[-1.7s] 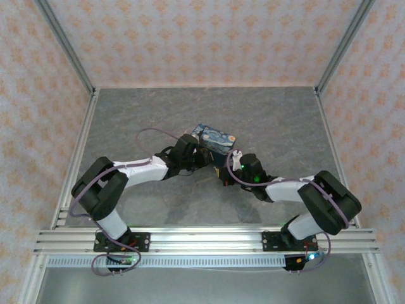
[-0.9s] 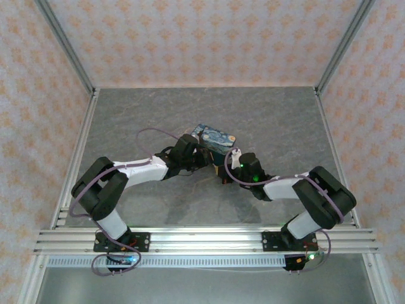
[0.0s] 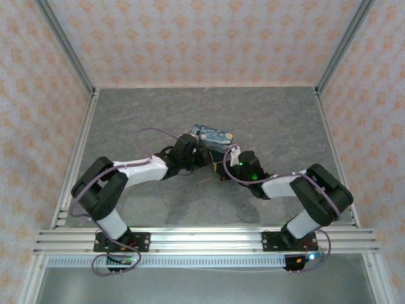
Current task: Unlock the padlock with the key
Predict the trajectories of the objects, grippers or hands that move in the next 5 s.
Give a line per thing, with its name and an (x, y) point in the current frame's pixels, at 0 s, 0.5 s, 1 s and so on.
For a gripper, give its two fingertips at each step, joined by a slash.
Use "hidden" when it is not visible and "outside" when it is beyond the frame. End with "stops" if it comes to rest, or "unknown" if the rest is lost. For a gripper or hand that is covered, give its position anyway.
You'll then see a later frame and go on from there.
Starry Night tin box: (210, 142) (210, 142) (210, 141) (209, 141) (208, 140) (207, 139) (205, 139) (205, 139) (204, 138) stops
robot's right gripper: (216, 164)/(216, 164) (214, 164)/(214, 164) (214, 163)/(214, 163) (214, 161)/(214, 161) (214, 160)/(214, 160) (214, 159)/(214, 159) (213, 158)/(213, 158) stops

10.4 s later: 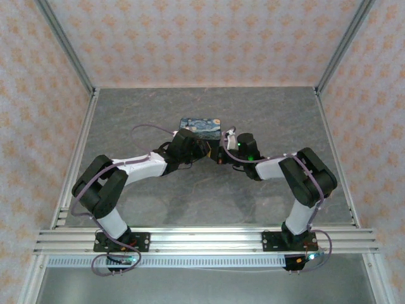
robot's left gripper: (202, 152)/(208, 148) (194, 158)/(204, 151) (187, 161)/(193, 153) (191, 159)/(195, 151) (196, 158)/(199, 152) (198, 155)/(199, 153) stops
robot's right gripper: (208, 152)/(208, 152) (204, 156)/(204, 156) (202, 157)/(202, 157) (201, 158)/(201, 158) (201, 158)/(201, 158) (201, 157)/(201, 157) (211, 153)/(217, 155) (217, 154)/(227, 147) (211, 168)/(218, 155) (207, 169)/(212, 157) (204, 165)/(208, 156)

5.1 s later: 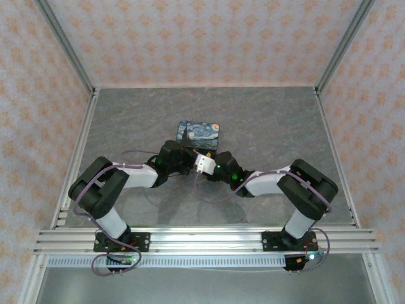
robot's left gripper: (198, 156)/(199, 156) (198, 157)/(199, 156) (198, 157)/(199, 156) (198, 157)/(198, 156) (198, 157)/(198, 156) (195, 161)/(199, 154) (184, 158)/(190, 150) (175, 158)/(182, 149) (167, 149)/(177, 139) (170, 139)/(183, 132) (171, 145)/(183, 139)
robot's right gripper: (204, 165)/(207, 156) (202, 162)/(205, 156) (202, 159)/(203, 157) (202, 158)/(202, 158) (201, 159)/(201, 159) (204, 158)/(204, 158) (204, 160)/(204, 160) (203, 165)/(203, 165) (207, 162)/(212, 164) (206, 150)/(213, 152) (205, 142)/(212, 144)

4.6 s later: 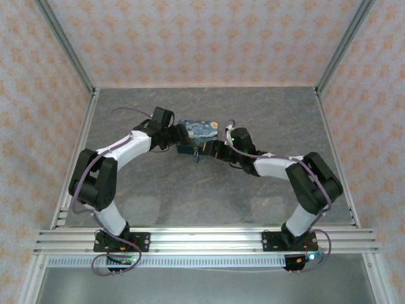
robot's left gripper: (171, 141)/(184, 134) (171, 146)/(184, 140) (172, 153)/(185, 147) (179, 143)/(192, 138) (189, 141)/(200, 137) stops
robot's right gripper: (205, 147)/(212, 150) (204, 141)/(212, 143) (208, 142)/(217, 143) (209, 146)/(216, 147) (201, 148)/(208, 149) (198, 149)/(205, 150) (197, 151)/(203, 151) (196, 150)/(201, 150) (199, 151)/(202, 151) (201, 152)/(203, 152) (202, 153)/(202, 153)

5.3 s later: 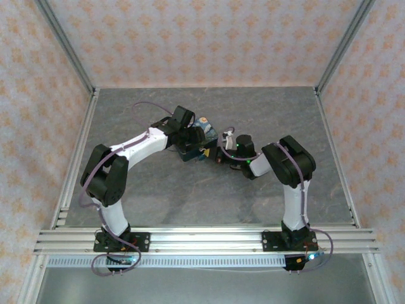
small blue padlock: (202, 156) (208, 153) (213, 151) (225, 154) (236, 165) (235, 182) (233, 183) stops
small silver key: (197, 161) (202, 158) (208, 156) (219, 158) (232, 169) (232, 187) stops
robot's left gripper: (190, 141)/(201, 137) (189, 141)/(201, 137) (183, 137)/(198, 133) (158, 139)/(178, 134) (136, 142)/(160, 139) (134, 144)/(159, 141) (134, 144)/(159, 142) (130, 139)/(156, 135) (115, 135)/(141, 128) (114, 138)/(138, 133) (117, 142)/(140, 139)
robot's right gripper: (206, 152)/(206, 152) (209, 148)/(209, 148) (217, 148)/(217, 148) (229, 149)/(229, 149) (241, 160)/(241, 160) (238, 178)/(238, 178) (235, 179)/(236, 179) (237, 162)/(244, 162) (260, 137)/(283, 141) (275, 139)/(296, 144) (273, 140)/(294, 145)

